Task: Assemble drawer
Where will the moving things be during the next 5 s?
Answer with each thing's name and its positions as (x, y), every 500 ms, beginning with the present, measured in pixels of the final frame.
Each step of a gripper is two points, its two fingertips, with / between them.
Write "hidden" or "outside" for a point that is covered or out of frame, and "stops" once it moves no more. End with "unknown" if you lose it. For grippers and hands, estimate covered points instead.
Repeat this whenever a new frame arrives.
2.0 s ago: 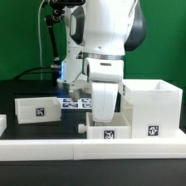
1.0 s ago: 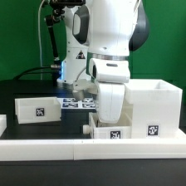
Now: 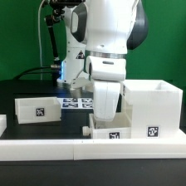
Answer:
white drawer with knob: (111, 129) (111, 129) (111, 129) (111, 129) (111, 129) (111, 129) (111, 129) (113, 129) (126, 129) (131, 129) (142, 128)
gripper: (99, 129)/(98, 124) (98, 117)/(96, 108) (81, 119)/(79, 108) (71, 122)/(70, 110) (62, 126)/(60, 114) (76, 130)/(74, 117) (80, 133)/(79, 120) (89, 135)/(87, 121) (103, 135)/(99, 122) (110, 136)/(104, 122) (122, 136)/(115, 122)

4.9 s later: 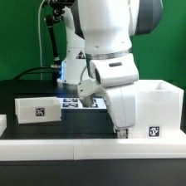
gripper: (122, 136)/(114, 122) (100, 136)/(96, 121) (75, 120)/(76, 109) (66, 105)/(71, 97) (63, 105)/(75, 97) (52, 100)/(73, 94) (48, 99)/(74, 94) (43, 98)/(68, 95) (43, 106)/(67, 102) (44, 113)/(67, 110) (53, 112)/(59, 111)

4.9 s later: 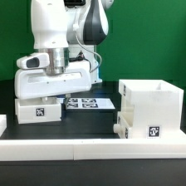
white drawer with knob: (38, 110) (40, 111) (61, 108) (66, 106) (68, 107) (77, 107) (87, 108) (93, 108) (99, 109) (104, 110) (107, 110)
gripper: (51, 112)/(61, 111) (56, 111)/(57, 111) (77, 108)/(78, 107) (79, 103)/(81, 103) (78, 105)/(79, 104) (77, 105)/(77, 105) (80, 106)/(80, 106) (83, 107)/(83, 106) (92, 107)/(91, 107) (93, 107)/(92, 107) (96, 108)/(96, 108)

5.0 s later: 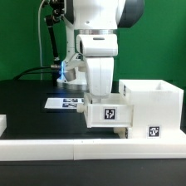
white drawer with knob: (107, 110) (108, 110) (110, 110) (112, 110) (115, 110) (118, 110) (119, 110) (119, 110) (119, 110) (122, 110) (128, 110)
gripper: (96, 108)/(96, 108) (97, 108)/(97, 108) (99, 109)/(98, 108) (103, 108)/(103, 108) (107, 108)/(106, 108) (107, 108)/(104, 104) (106, 96)/(102, 89) (87, 90)/(84, 83) (83, 97)/(81, 89) (77, 111)/(74, 102) (94, 118)/(90, 106)

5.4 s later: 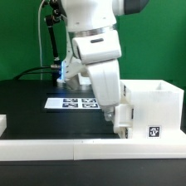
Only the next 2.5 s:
white drawer with knob: (133, 110) (137, 110) (138, 110) (141, 110) (143, 110) (143, 110)
gripper: (109, 118)/(104, 105) (114, 118)/(109, 106) (113, 118)/(109, 105) (121, 116)/(114, 104) (117, 117)/(110, 105) (95, 117)/(91, 103)

